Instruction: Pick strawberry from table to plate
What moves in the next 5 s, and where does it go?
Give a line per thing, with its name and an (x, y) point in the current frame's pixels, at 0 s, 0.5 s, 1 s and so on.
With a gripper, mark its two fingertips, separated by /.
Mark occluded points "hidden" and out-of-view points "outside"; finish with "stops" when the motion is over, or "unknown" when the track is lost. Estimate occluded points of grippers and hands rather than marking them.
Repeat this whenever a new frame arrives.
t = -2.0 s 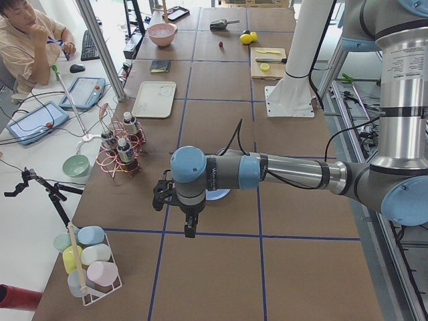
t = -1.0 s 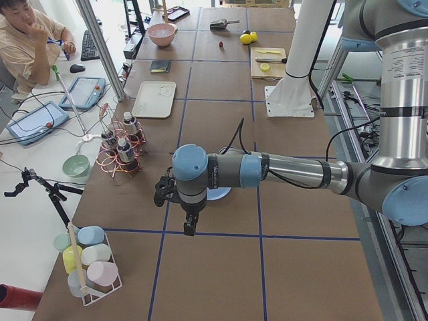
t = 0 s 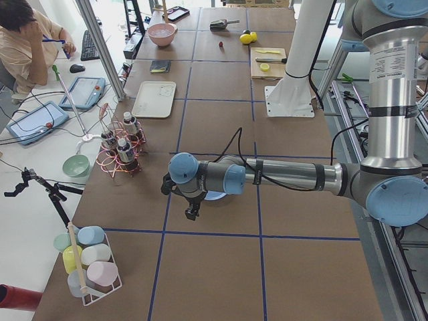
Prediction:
blue plate: (213, 187) (212, 181) (212, 175) (212, 173) (213, 171) (214, 145) (216, 118) (218, 92) (217, 95) stops
robot's left gripper: (196, 215)/(204, 193) (197, 211)/(207, 193) (197, 209)/(206, 192) (201, 204)/(208, 191) (204, 195)/(205, 193) (203, 164)/(203, 163) (211, 118)/(211, 117) (219, 106)/(219, 105) (218, 109)/(218, 108) (217, 109)/(217, 108) (216, 108)/(216, 98)
robot's right gripper: (224, 10)/(222, 6) (224, 10)/(222, 6) (224, 10)/(222, 6) (224, 10)/(222, 6) (224, 10)/(222, 6) (224, 10)/(222, 6) (224, 10)/(222, 6) (224, 10)/(222, 7) (224, 10)/(221, 6) (224, 11)/(221, 8) (222, 19)/(220, 15)

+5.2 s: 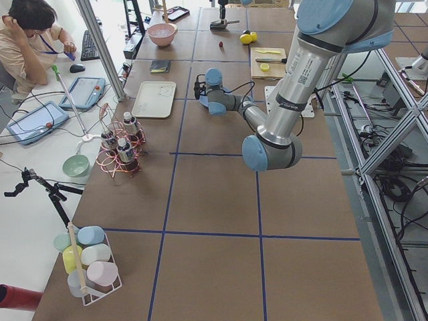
red strawberry: (221, 45) (221, 45) (221, 45) (221, 45) (221, 45) (221, 45) (219, 46) (217, 52) (216, 68) hidden hidden
robot's left gripper: (215, 106)/(215, 96) (212, 105)/(212, 95) (212, 105)/(212, 95) (212, 105)/(212, 95) (212, 105)/(212, 94) (212, 104)/(212, 93) (212, 104)/(212, 93) (211, 105)/(211, 94) (207, 113)/(208, 102) (205, 129)/(208, 117) (205, 131)/(208, 119)
robot's right gripper: (222, 27)/(221, 22) (221, 39)/(221, 33) (219, 47)/(219, 42) (219, 49)/(219, 44) (220, 50)/(220, 46) (220, 50)/(220, 47) (220, 48)/(220, 46) (215, 57)/(216, 56) (214, 75)/(216, 74) (210, 92)/(212, 90) (211, 98)/(213, 96)

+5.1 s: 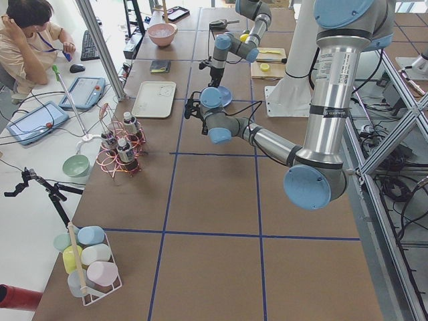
robot's left gripper: (205, 131)/(208, 118) (205, 131)/(208, 118) (205, 132)/(208, 119) (205, 132)/(208, 119) (205, 133)/(209, 120) (205, 143)/(210, 130) (198, 164)/(205, 150) (181, 202)/(194, 186) (179, 222)/(191, 201) (191, 214)/(199, 191) (189, 212)/(197, 189)
robot's right gripper: (212, 99)/(214, 97) (213, 100)/(215, 98) (213, 101)/(215, 98) (212, 101)/(216, 96) (209, 93)/(215, 88) (213, 64)/(218, 60) (215, 37)/(217, 32) (220, 19)/(219, 15) (223, 12)/(222, 7) (224, 11)/(223, 8) (221, 10)/(220, 7)

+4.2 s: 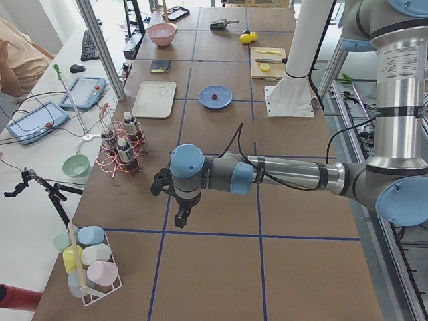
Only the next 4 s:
robot's left gripper: (186, 221)/(195, 198) (191, 209)/(199, 186) (189, 215)/(197, 192) (194, 220)/(204, 198) (196, 221)/(206, 199) (193, 222)/(203, 199) (199, 230)/(207, 206) (201, 233)/(207, 209) (198, 233)/(203, 209)

